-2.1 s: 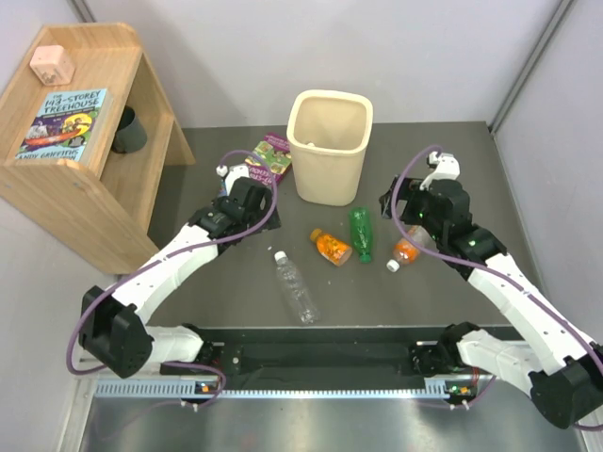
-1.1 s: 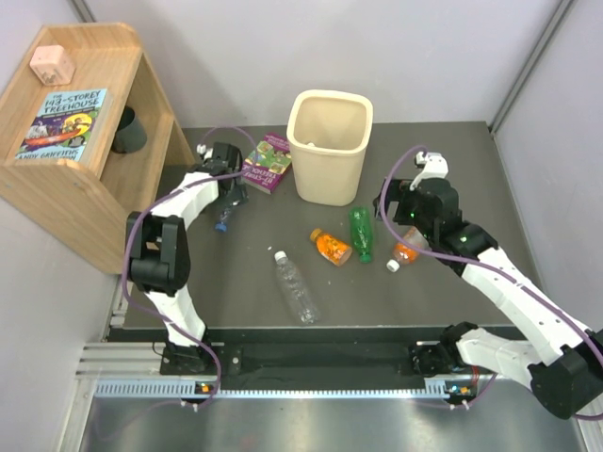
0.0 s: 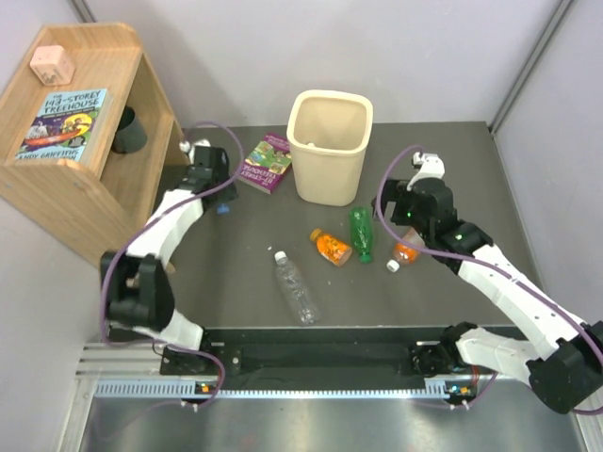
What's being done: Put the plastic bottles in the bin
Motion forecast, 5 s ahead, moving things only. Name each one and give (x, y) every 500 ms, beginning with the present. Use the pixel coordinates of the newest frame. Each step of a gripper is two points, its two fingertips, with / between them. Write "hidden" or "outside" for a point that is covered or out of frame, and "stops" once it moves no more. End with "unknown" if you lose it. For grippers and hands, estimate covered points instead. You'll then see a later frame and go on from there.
clear bottle with blue label and cap: (221, 183) (280, 170) (306, 182) (321, 162) (351, 89) (338, 119) (329, 148) hidden hidden hidden hidden
clear bottle with white cap: (297, 289) (297, 289) (297, 289) (297, 289) (297, 289) (297, 289) (297, 289) (298, 288) (299, 282) (298, 221) (308, 205)
robot's left gripper: (215, 201)/(232, 195) (288, 190)/(295, 189) (313, 205)/(315, 208) (311, 207)/(320, 212) (284, 209)/(304, 206) (267, 235)/(292, 232) (262, 252)/(287, 246) (274, 269)/(297, 259) (293, 270)/(299, 268) (287, 196)/(294, 194) (303, 183)/(308, 182)
robot's right gripper: (373, 201)/(407, 203) (340, 160)/(348, 159) (299, 168)/(315, 162) (300, 172)/(304, 171) (351, 46)/(367, 47) (323, 98)/(358, 97) (331, 92)/(369, 93) (320, 166)/(354, 162) (325, 177)/(359, 174) (319, 211)/(347, 200) (297, 226)/(315, 217)

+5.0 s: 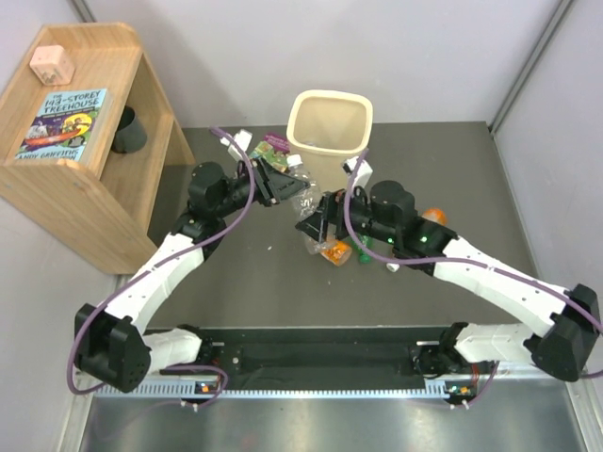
clear bottle with white cap: (308, 205) (318, 174) (359, 41) (316, 146) (318, 156) stops
small orange bottle: (332, 247) (332, 247) (332, 247) (332, 247) (332, 247) (332, 247) (330, 247) (324, 247) (322, 248) (312, 235) (310, 227)
robot's left gripper: (303, 183)/(308, 182) (279, 173)/(298, 167) (264, 223)/(287, 212) (263, 230)/(286, 219) (285, 245)/(309, 234) (270, 244)/(296, 230) (240, 254)/(265, 236) (239, 256)/(264, 239) (242, 257)/(267, 239) stops
robot's right gripper: (297, 225)/(317, 216) (304, 208)/(318, 202) (342, 58)/(361, 59) (320, 94)/(352, 96) (339, 139)/(373, 136) (336, 220)/(368, 209) (323, 259)/(348, 245) (324, 270)/(347, 258) (308, 261)/(335, 253) (303, 254)/(324, 252) (315, 259)/(344, 253)

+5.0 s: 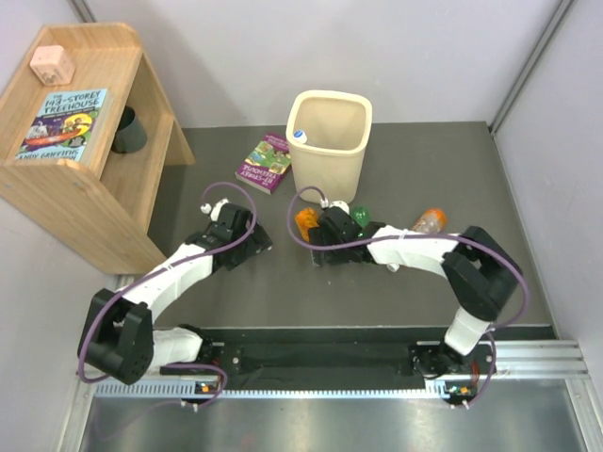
tall bottle with orange label: (417, 239) (417, 239) (417, 239) (419, 234) (415, 221) (374, 195) (329, 203) (310, 204) (308, 164) (313, 100) (341, 133)
robot's left gripper: (243, 259)/(268, 243) (246, 261)/(272, 245) (250, 262)/(275, 247) (253, 264)/(278, 250) (253, 264)/(278, 251) (276, 253)/(298, 240) (315, 225)/(314, 209) (314, 202)/(314, 201) (312, 157)/(316, 157) (308, 99)/(318, 99) (279, 91)/(306, 84)
robot's right gripper: (314, 261)/(340, 256) (371, 222)/(399, 226) (393, 221)/(421, 241) (398, 249)/(422, 271) (400, 254)/(405, 257) (369, 235)/(377, 236) (332, 252)/(338, 250) (310, 253)/(316, 250) (323, 242)/(349, 233) (339, 233)/(368, 227) (356, 227)/(389, 226)

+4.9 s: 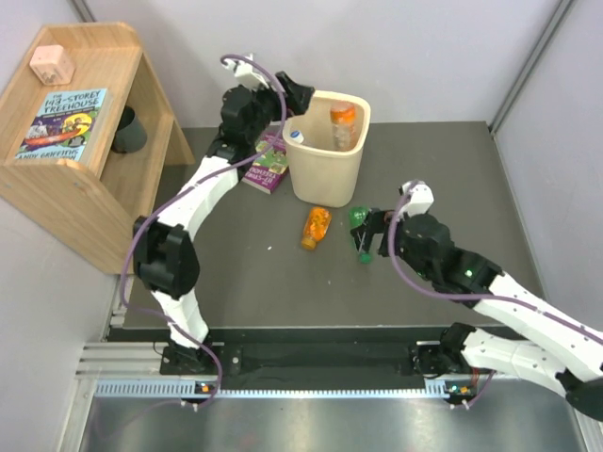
tall bottle with orange label: (344, 132) (330, 137) stops
green bottle: (361, 233) (361, 232) (365, 234) (357, 243) (335, 246) (317, 239) (306, 212) (303, 162) (312, 98) hidden hidden
robot's left gripper: (285, 93)/(311, 88) (241, 182)/(267, 172) (234, 221)/(259, 209) (246, 220)/(271, 208) (298, 193)/(310, 185) (313, 202)/(320, 200) (315, 206)/(319, 206) (302, 120)/(309, 119) (306, 76)/(326, 75) (282, 120)/(308, 117) (280, 223)/(306, 226)
robot's right gripper: (354, 229)/(387, 226) (363, 228)/(395, 229) (355, 232)/(378, 233) (349, 235)/(366, 236) (317, 250)/(326, 244) (303, 240)/(311, 234) (291, 230)/(300, 225) (304, 230)/(323, 220) (324, 239)/(348, 229) (333, 233)/(362, 229) (341, 229)/(371, 226)

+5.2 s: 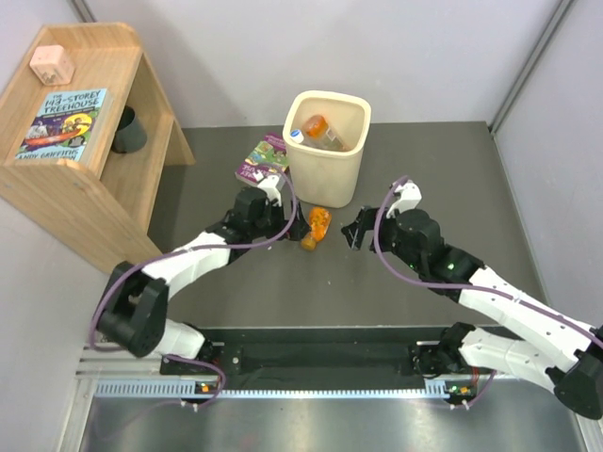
small orange bottle: (316, 227) (317, 229) (321, 231) (328, 218) (329, 224) (331, 216) (340, 166) (341, 143) stops
robot's left gripper: (284, 226)/(310, 228) (301, 230)/(326, 231) (312, 234)/(324, 235) (332, 214)/(336, 217) (335, 221)/(335, 224) (328, 223)/(334, 225) (286, 224)/(308, 219) (255, 233)/(282, 226) (247, 231)/(276, 224) (249, 234)/(278, 226) (252, 243)/(280, 236)
robot's right gripper: (344, 228)/(374, 225) (350, 234)/(380, 233) (349, 238)/(380, 236) (324, 228)/(347, 223) (323, 216)/(340, 209) (328, 209)/(340, 205) (342, 172)/(359, 170) (334, 93)/(367, 96) (359, 104)/(395, 109) (360, 77)/(391, 86) (356, 144)/(382, 150)

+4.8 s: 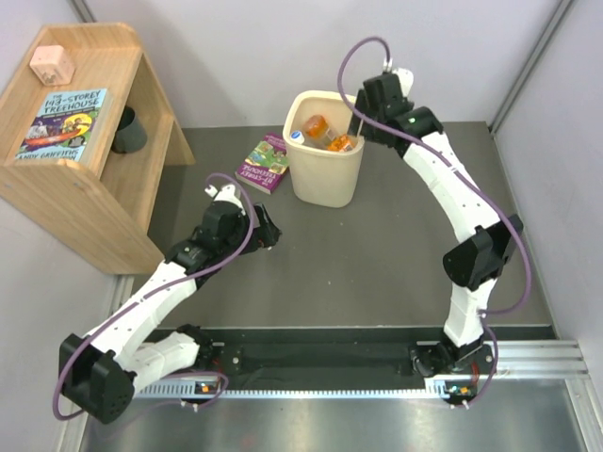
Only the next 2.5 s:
clear bottle with white cap: (316, 156) (319, 162) (330, 169) (382, 171) stops
small orange bottle: (341, 146) (340, 148) (350, 152) (407, 155) (408, 162) (408, 162)
tall bottle with orange label: (326, 137) (324, 140) (331, 146) (389, 148) stops
beige plastic bin: (326, 149) (328, 151) (338, 157) (393, 160) stops
robot's right gripper: (358, 128)/(385, 134) (362, 145)/(366, 146) (374, 148)/(376, 148) (439, 156)/(441, 156) (433, 162)/(438, 164) (421, 126)/(454, 143)

